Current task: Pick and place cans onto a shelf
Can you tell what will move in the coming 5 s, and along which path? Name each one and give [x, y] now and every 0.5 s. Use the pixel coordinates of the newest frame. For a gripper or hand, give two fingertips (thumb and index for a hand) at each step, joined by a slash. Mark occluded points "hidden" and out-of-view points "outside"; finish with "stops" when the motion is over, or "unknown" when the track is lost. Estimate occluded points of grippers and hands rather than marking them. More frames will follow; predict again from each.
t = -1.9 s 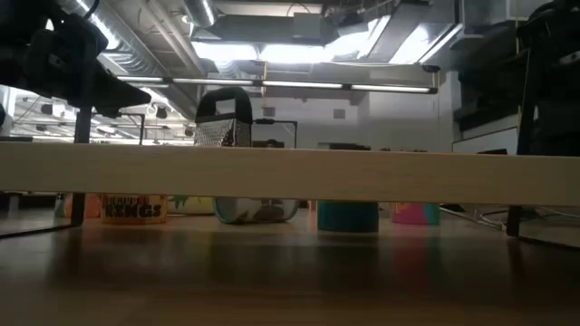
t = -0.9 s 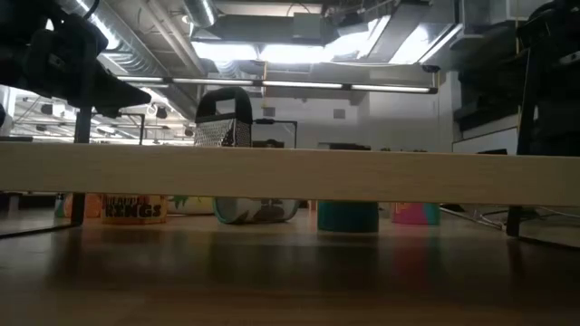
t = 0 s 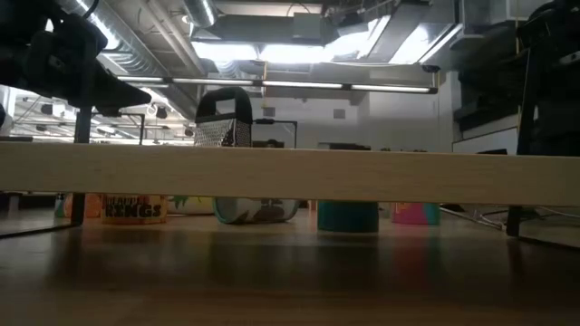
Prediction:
robot's left gripper: [149, 99]/[149, 99] [151, 101]/[148, 96] [153, 102]/[148, 96] [162, 106]/[158, 101] [166, 124]/[162, 121] [160, 157]/[156, 158] [161, 161]/[155, 163] [173, 138]/[168, 138] [161, 167]/[154, 169] [160, 179]/[153, 183] [166, 181]/[161, 185]

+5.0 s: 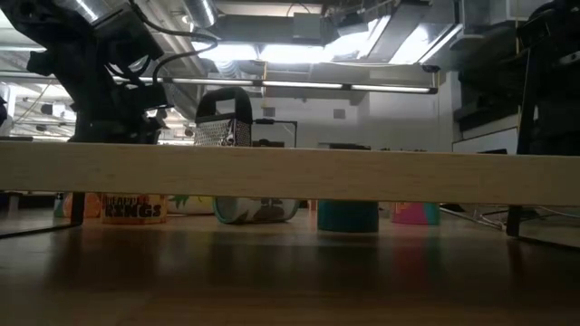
pink and white mixed fruit can: [188, 196] [187, 189] [178, 170] [170, 151] [164, 143] [171, 181] [171, 189] stops
metal box grater with black handle: [223, 149] [223, 149] [223, 149] [223, 149] [222, 149] [215, 149] stops
robot's left gripper: [166, 181]/[161, 185] [167, 180]/[167, 180] [184, 137]/[184, 137] [161, 97]/[161, 97] [140, 130]/[140, 130] [141, 156]/[142, 156] [142, 160]/[148, 157] [143, 150]/[151, 145] [145, 110]/[149, 104] [169, 81]/[171, 76] [199, 68]/[200, 62]
robot's right gripper: [466, 75]/[462, 77] [466, 75]/[462, 77] [466, 75]/[462, 77] [466, 75]/[462, 77] [466, 75]/[462, 77] [466, 75]/[462, 77] [466, 75]/[462, 77] [466, 75]/[462, 77] [464, 62]/[457, 68] outside/[450, 21] [367, 49]/[367, 63]

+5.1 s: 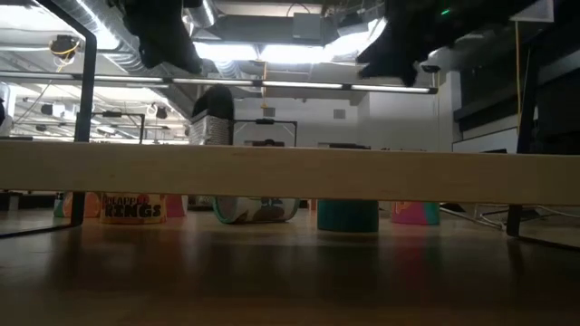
white can with teal rim: [256, 194] [256, 194] [256, 194] [256, 194] [256, 194] [255, 194] [255, 193] [266, 145] [319, 131] [349, 149] hidden
robot's left gripper: [200, 73]/[200, 67] [201, 92]/[201, 87] stops
robot's right gripper: [354, 66]/[355, 80] [314, 124]/[316, 139] [299, 157]/[300, 173] [291, 176]/[292, 192] [284, 182]/[285, 196] [284, 186]/[284, 191] [284, 188]/[284, 188] [300, 134]/[300, 134] [348, 106]/[348, 106] [380, 141]/[380, 141] [389, 163]/[389, 163]

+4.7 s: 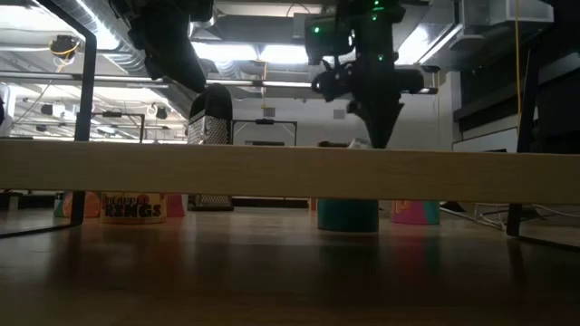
robot's left gripper: [204, 89]/[204, 84] [204, 89]/[204, 84] [204, 89]/[204, 84] [204, 89]/[204, 84] [204, 89]/[204, 84] [202, 91]/[202, 86] [156, 117]/[156, 115] [152, 128]/[153, 129] [145, 148]/[146, 149] [149, 166]/[150, 166] [144, 166]/[144, 164]
robot's right gripper: [383, 154]/[383, 154] [389, 163]/[388, 163] [385, 163]/[384, 163] [381, 164]/[379, 164] [379, 164]/[375, 164] [370, 140]/[366, 141] [278, 106]/[278, 108] [230, 107]/[231, 111] [193, 143]/[195, 146] [185, 157]/[188, 159] [196, 162]/[200, 163]

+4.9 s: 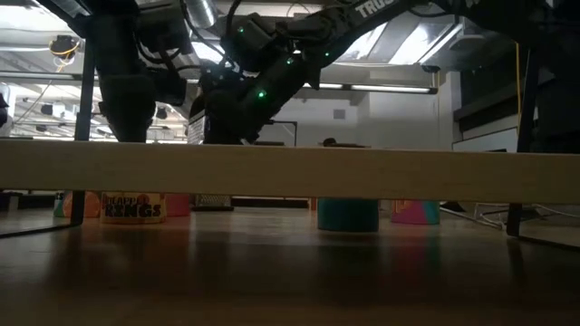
pink and white mixed fruit can: [170, 191] [175, 191] [175, 191] [175, 191] [175, 191] [175, 191] [177, 191] [235, 141] [360, 62] [491, 22] [555, 50]
robot's left gripper: [144, 166]/[144, 165] [145, 163]/[144, 161] [128, 168]/[126, 167] [131, 167]/[129, 167] [130, 168]/[129, 167] [130, 168]/[129, 167] [130, 168]/[129, 167] [132, 167]/[131, 167] [135, 167]/[134, 166] [138, 166]/[138, 165] [146, 164]/[145, 163]
robot's right gripper: [194, 161]/[198, 162] [204, 166]/[208, 166] [204, 132]/[207, 134] [178, 109]/[180, 114] [163, 128]/[170, 132] [161, 154]/[167, 155] [169, 159]/[170, 159] [232, 117]/[232, 117] outside outside outside

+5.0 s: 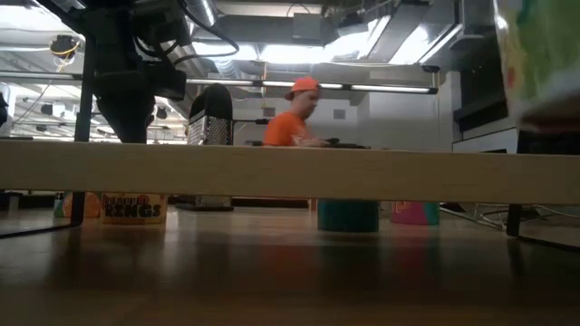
pink and white mixed fruit can: [555, 50] [562, 72] [562, 75] [564, 75] [567, 76] stops
passer-by's hand: [324, 139]/[329, 144] [394, 136]/[399, 140] [472, 132]/[478, 138] outside outside outside outside outside outside outside outside
robot's right gripper: outside outside outside outside outside outside [363, 69]/[359, 75] [361, 143]/[359, 144] [362, 145]/[359, 146] [369, 167]/[366, 167] [368, 167]/[366, 167]

